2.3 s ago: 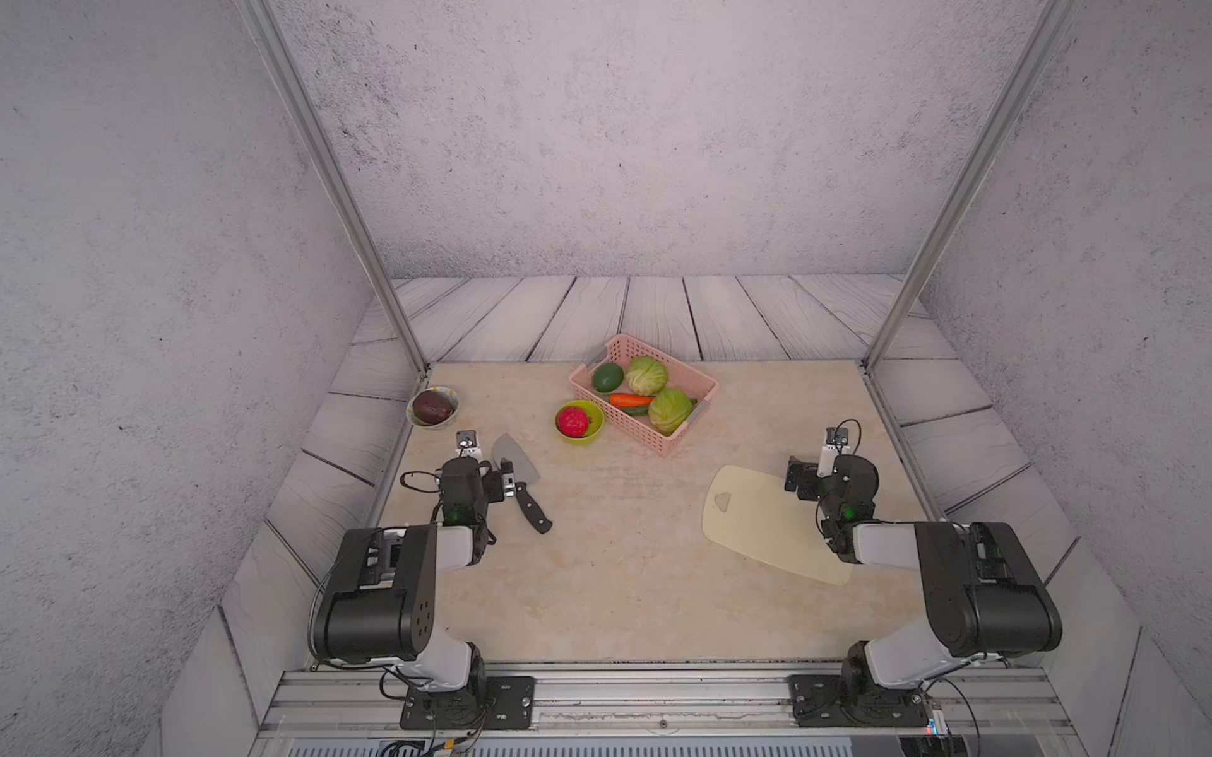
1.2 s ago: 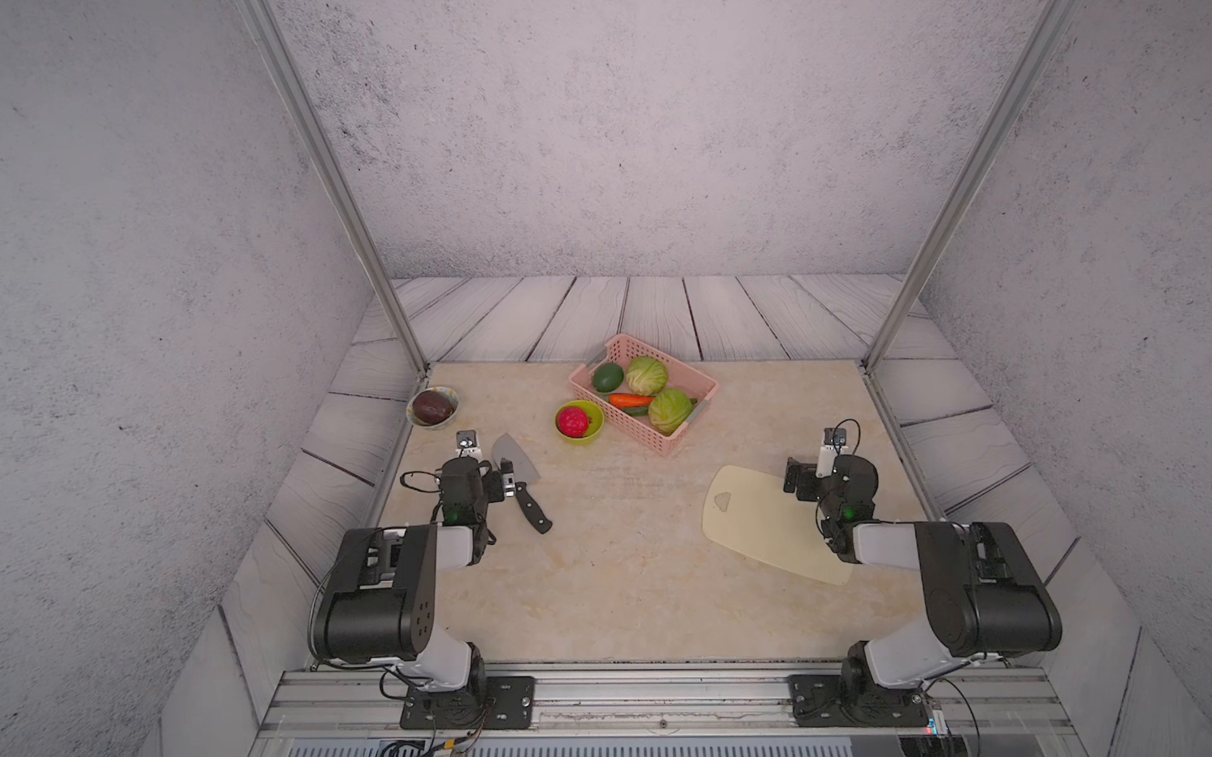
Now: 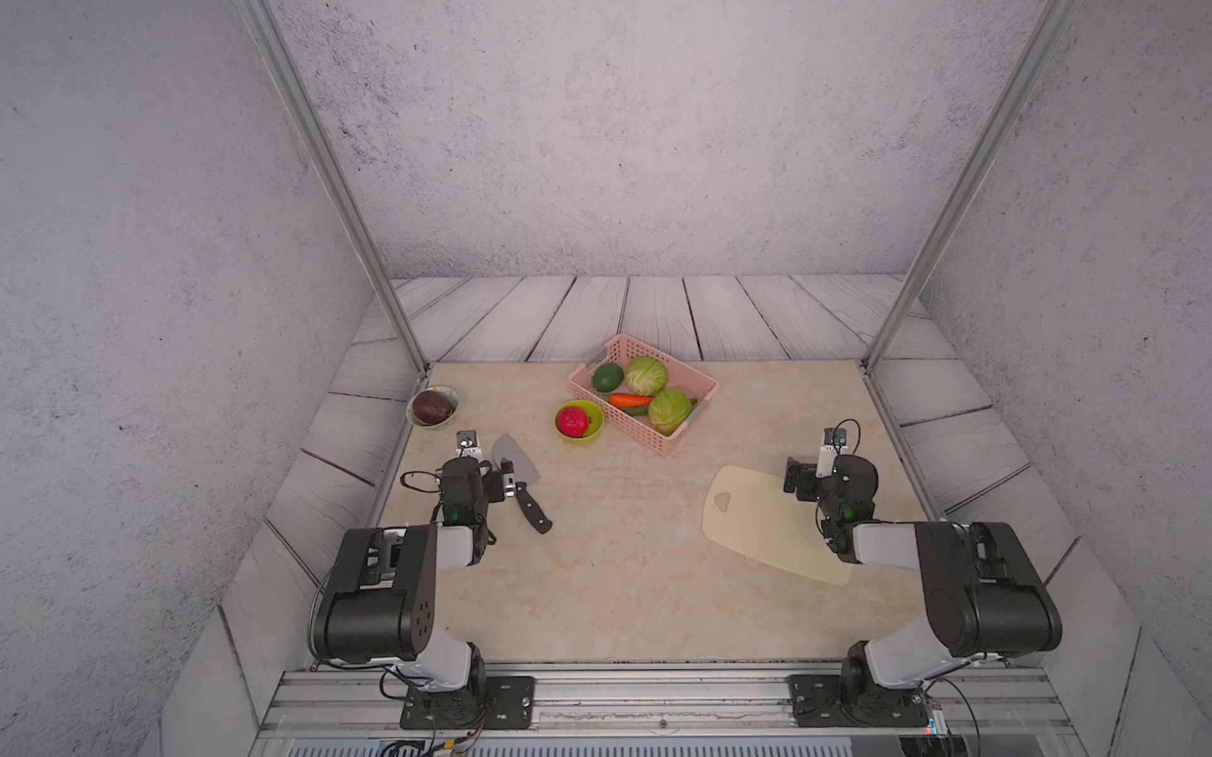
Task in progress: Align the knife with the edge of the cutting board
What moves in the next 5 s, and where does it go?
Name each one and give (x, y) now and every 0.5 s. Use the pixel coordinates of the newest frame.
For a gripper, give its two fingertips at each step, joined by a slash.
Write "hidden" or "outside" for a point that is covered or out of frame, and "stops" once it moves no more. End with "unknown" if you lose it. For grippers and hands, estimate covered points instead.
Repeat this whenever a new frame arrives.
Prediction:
cream cutting board: (780, 524) (780, 524) (780, 524) (780, 524) (780, 524) (780, 524) (780, 524) (779, 524) (776, 524) (746, 526) (716, 528)
robot's left gripper: (458, 466)/(504, 461) (458, 466)/(504, 461) (416, 444)/(462, 418) (444, 440)/(488, 413) (500, 434)/(543, 412) (541, 436)/(585, 422) (551, 433)/(597, 425) (549, 429)/(596, 421) (550, 429)/(597, 422) (546, 429)/(594, 421) (538, 432)/(586, 423)
robot's right gripper: (790, 460)/(837, 463) (790, 460)/(837, 463) (808, 437)/(858, 448) (807, 459)/(856, 479) (779, 490)/(821, 514) (729, 497)/(769, 511) (705, 489)/(735, 497) (695, 489)/(721, 494) (690, 493)/(714, 498) (662, 504)/(686, 506) (624, 521)/(646, 521)

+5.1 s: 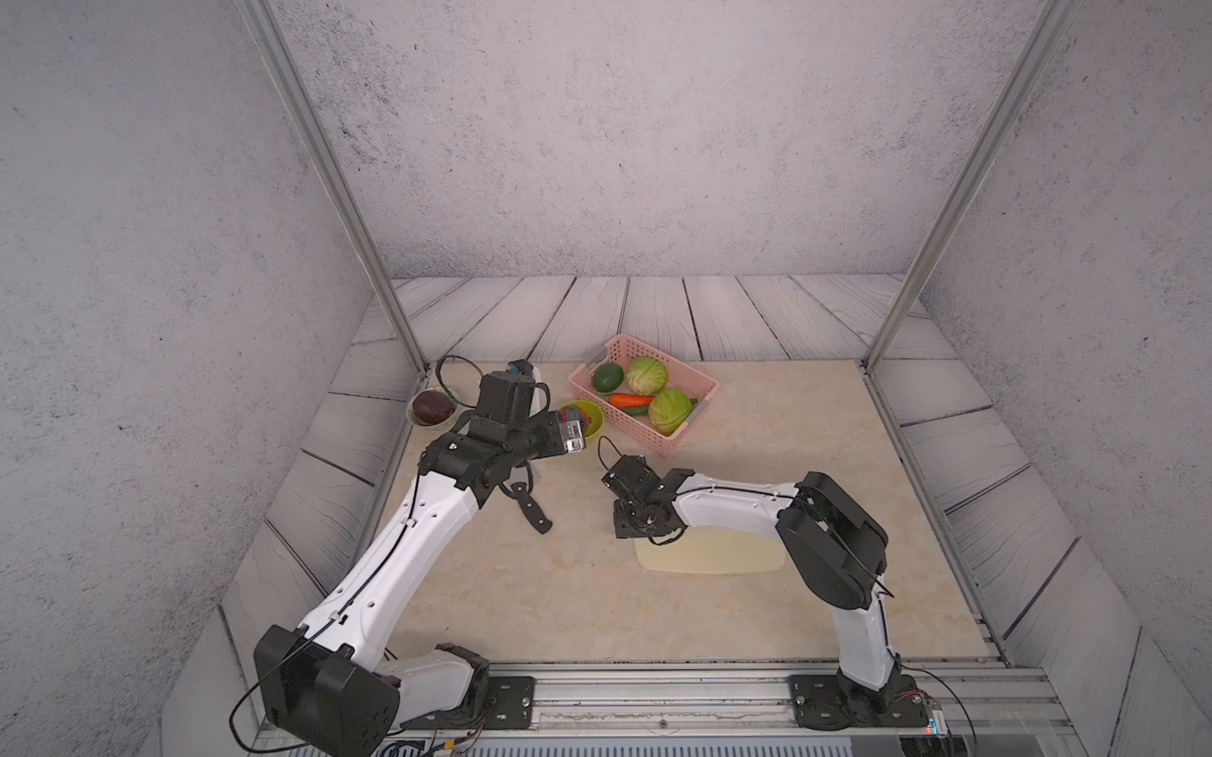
cream cutting board: (710, 528) (708, 528) (708, 528) (708, 528) (708, 528) (708, 528) (705, 527) (697, 524) (689, 520) (684, 516) (679, 512)
robot's left gripper: (535, 431)/(584, 422) (532, 437)/(580, 427) (546, 451)/(593, 442) (576, 476)/(625, 478) (587, 498)/(636, 501) (602, 525)/(648, 523) (609, 527)/(654, 521) (613, 526)/(657, 519) (616, 522)/(660, 516) (611, 519)/(655, 513) (607, 517)/(651, 510)
robot's right gripper: (619, 523)/(642, 523) (614, 516)/(651, 514) (691, 501)/(737, 507) (750, 525)/(796, 541) (758, 543)/(800, 565) (755, 547)/(793, 569) (752, 544)/(788, 567) (743, 545)/(778, 565) (728, 542)/(763, 559) (719, 538)/(756, 553) (714, 536)/(751, 550)

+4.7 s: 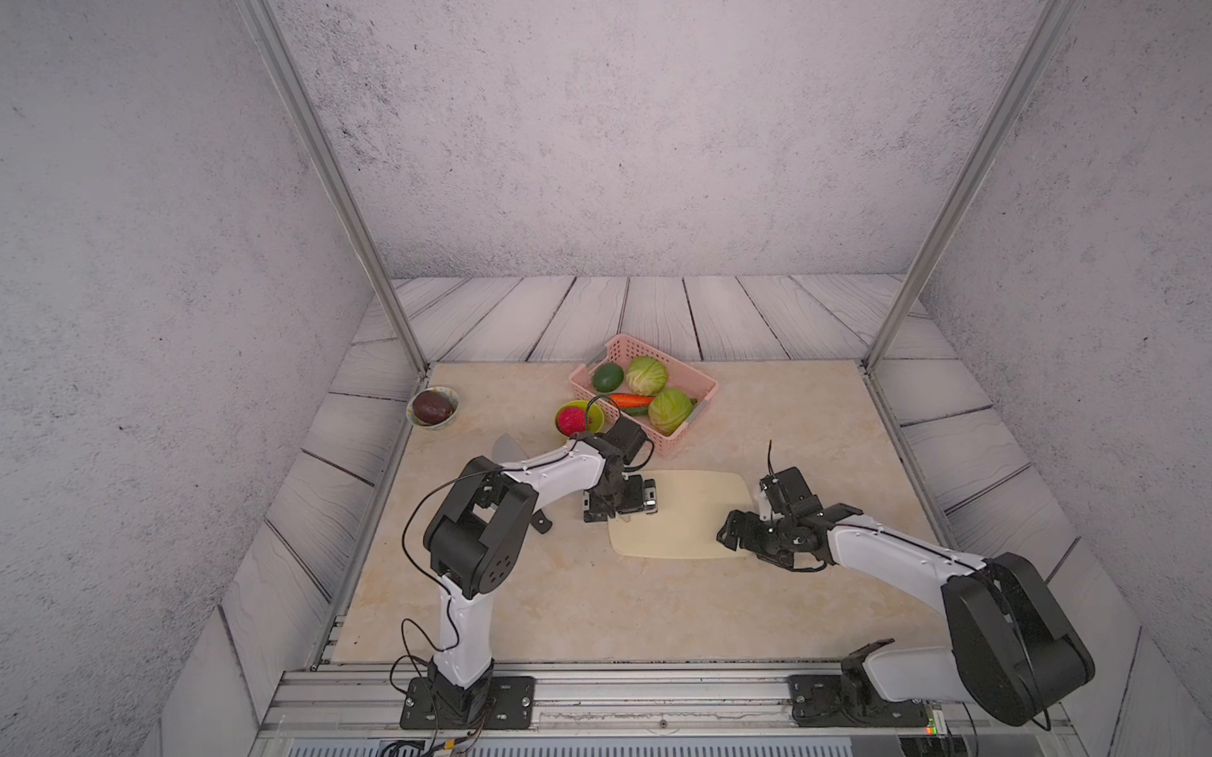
robot's left gripper: (609, 519)/(653, 512) (605, 517)/(649, 509) (601, 515)/(644, 506) (601, 515)/(645, 506) (603, 508)/(647, 498) (600, 495)/(645, 485) (584, 466)/(631, 458) (496, 426)/(548, 408) (473, 435)/(521, 408) (467, 437)/(513, 406) (459, 435)/(504, 404)
robot's right gripper: (717, 538)/(754, 552) (711, 535)/(749, 548) (708, 533)/(746, 546) (707, 533)/(746, 546) (706, 532)/(746, 546) (709, 538)/(752, 552) (699, 522)/(741, 531) (626, 500)/(670, 494) (561, 499)/(598, 486) (527, 506)/(559, 493) (528, 519)/(557, 505)

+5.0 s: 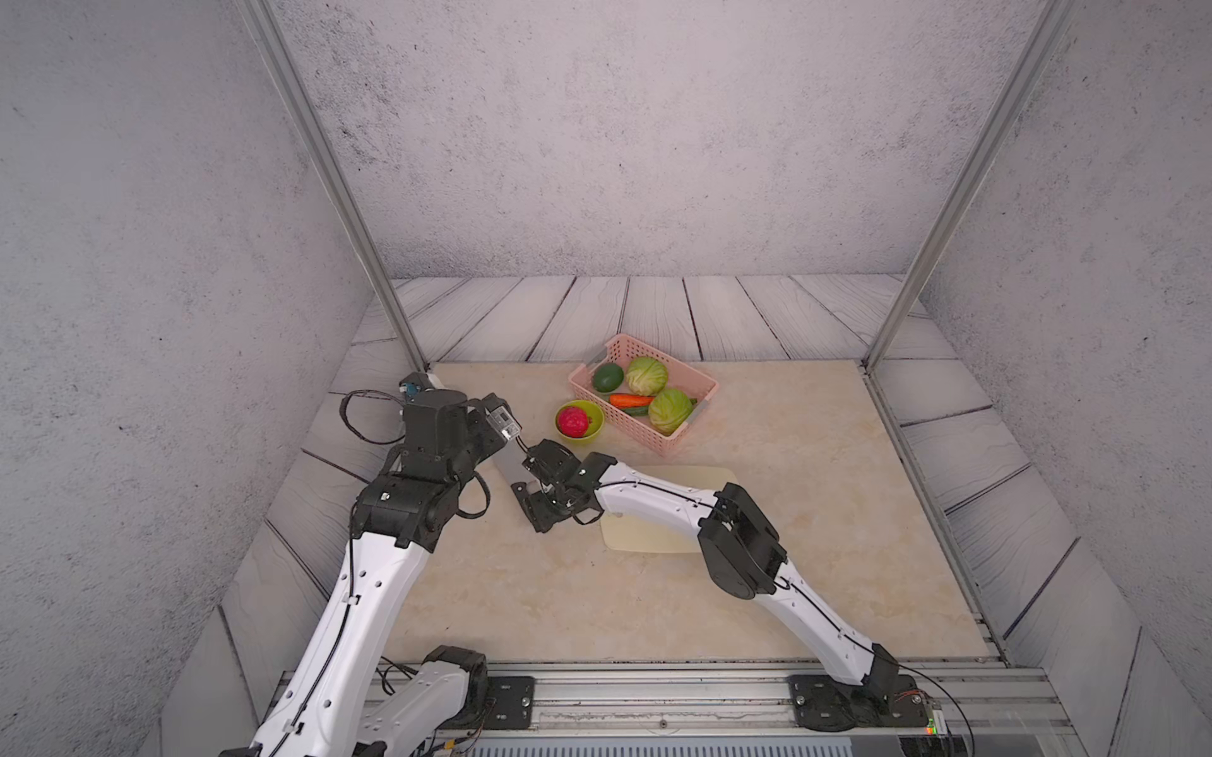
black-handled knife: (521, 481) (517, 481) (526, 487) (539, 500) (545, 507) (547, 509) (544, 511) (545, 511) (553, 513) (561, 514) (576, 515)
robot's right gripper: (528, 519)/(557, 505) (525, 521)/(550, 508) (536, 524)/(549, 516) (557, 545)/(570, 537) (542, 545)/(567, 529) (534, 538)/(557, 521) (532, 537)/(552, 521) (536, 532)/(551, 520) (545, 531)/(555, 522) (554, 534)/(565, 526) (564, 534)/(576, 527)

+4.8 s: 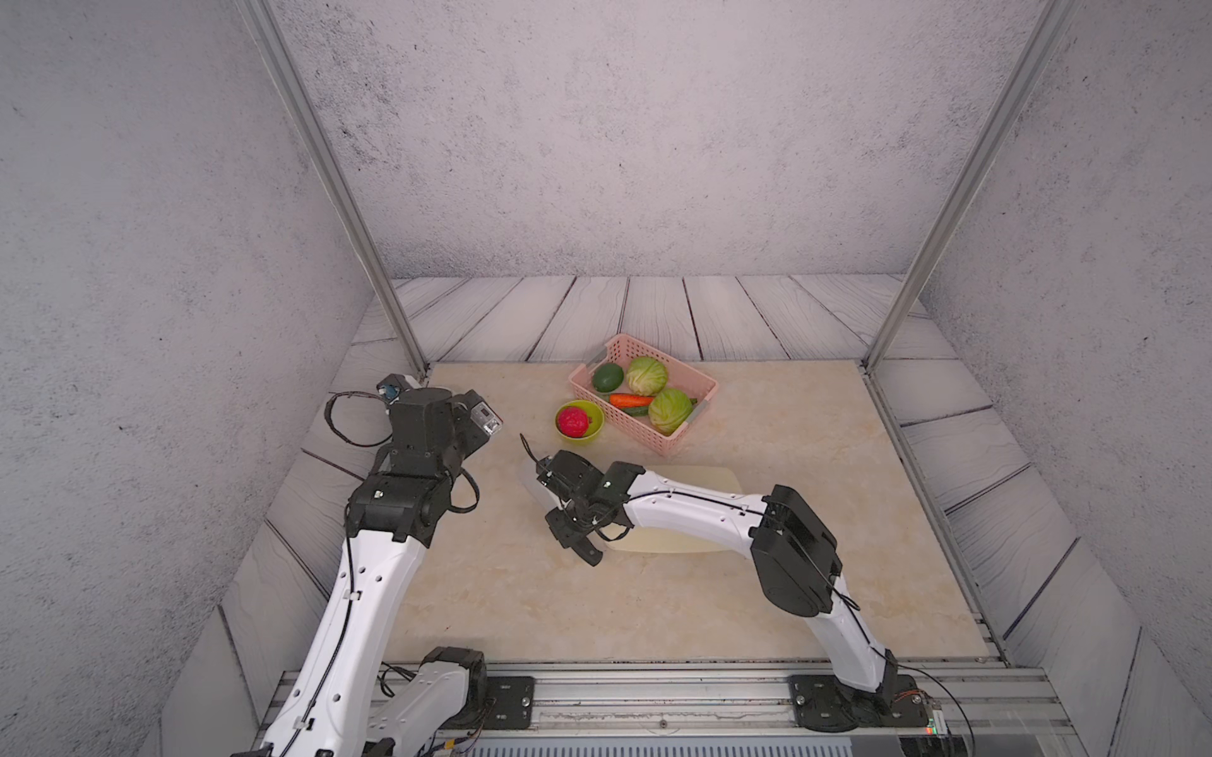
black-handled knife: (564, 513) (593, 519) (629, 528) (659, 531) (689, 534) (720, 537) (720, 543) stops
robot's left gripper: (437, 436)/(481, 401) (438, 436)/(483, 402) (471, 438)/(515, 410) (520, 433)/(568, 419) (544, 442)/(595, 437) (546, 444)/(596, 439) (541, 442)/(592, 437) stops
robot's right gripper: (555, 531)/(567, 523) (585, 537)/(597, 529) (622, 538)/(635, 532) (661, 534)/(675, 530) (698, 542)/(713, 542) (711, 549)/(725, 550) (709, 559)/(724, 560) (711, 564)/(725, 565) (706, 562)/(726, 563) (704, 567)/(731, 569) (703, 588)/(731, 589)

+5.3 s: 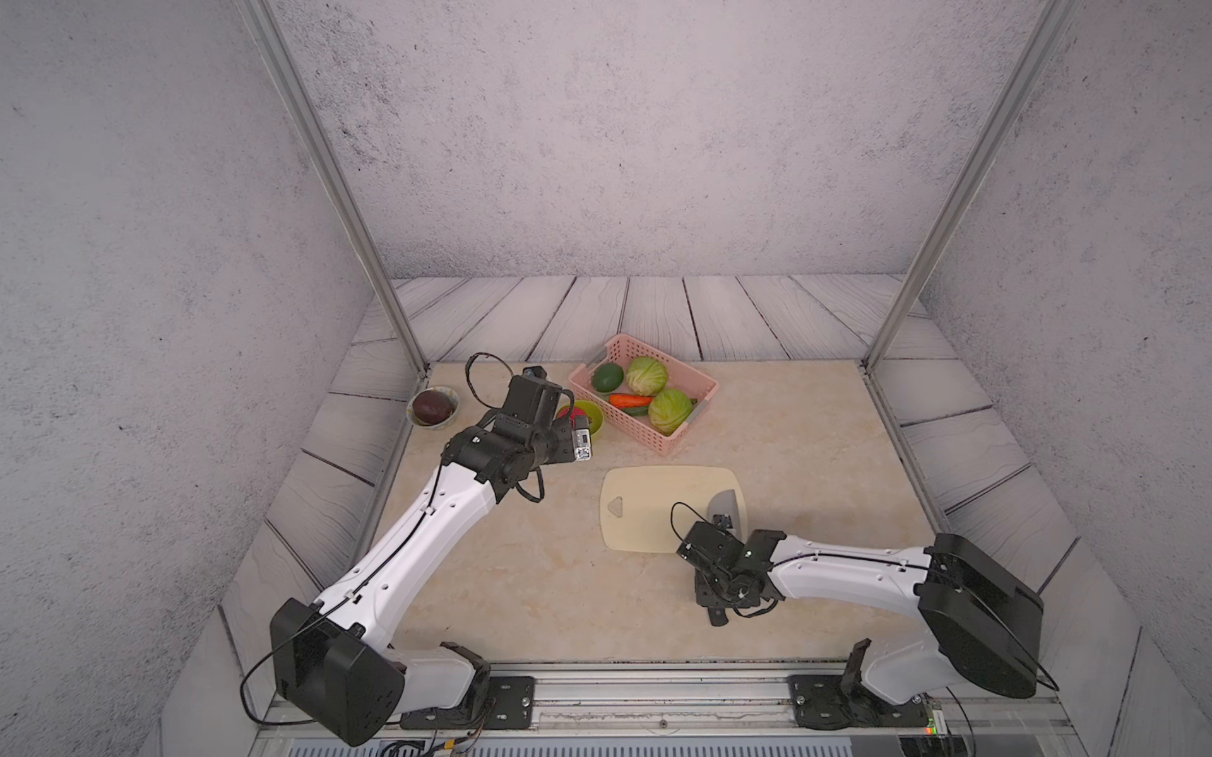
black-handled knife: (720, 553) (722, 551) (723, 544) (723, 536) stops
robot's right gripper: (705, 590)/(725, 591) (710, 588)/(727, 589) (711, 583)/(729, 583) (711, 574)/(728, 574) (714, 557)/(731, 557) (712, 555)/(728, 555) (711, 555)/(728, 555) (715, 559)/(732, 558) (716, 560)/(733, 560) (714, 562)/(733, 562) (705, 561)/(738, 560)

